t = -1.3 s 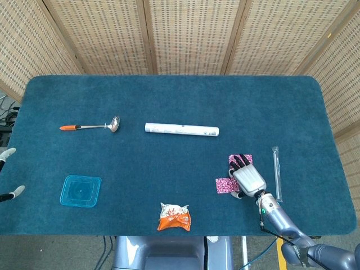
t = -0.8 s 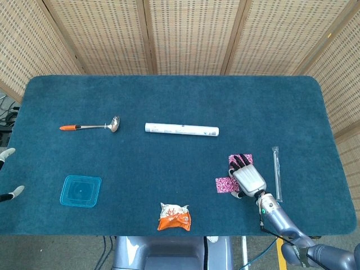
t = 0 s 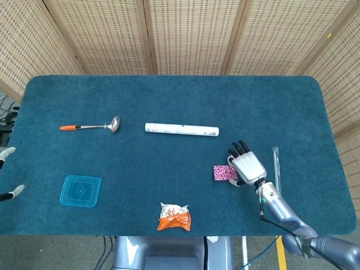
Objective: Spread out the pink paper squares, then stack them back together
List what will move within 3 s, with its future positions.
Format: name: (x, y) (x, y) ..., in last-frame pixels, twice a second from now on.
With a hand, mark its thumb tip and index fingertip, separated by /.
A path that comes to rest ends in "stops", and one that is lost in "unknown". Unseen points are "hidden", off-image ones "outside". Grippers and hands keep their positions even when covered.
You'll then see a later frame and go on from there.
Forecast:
pink patterned paper square: (225, 173) (231, 166) (237, 162) (240, 161) stops
left robot hand: (24, 186)/(15, 148) (22, 187)/(12, 150) (21, 188)/(11, 150) (21, 188)/(11, 151) (22, 188)/(12, 151) (24, 190)/(15, 153) (30, 195)/(22, 158)
right robot hand: (230, 180)/(230, 164) (235, 174)/(235, 158) (241, 169)/(241, 153) (246, 167)/(244, 149) (251, 165)/(249, 143) (270, 161)/(273, 141) (302, 173)/(309, 154)

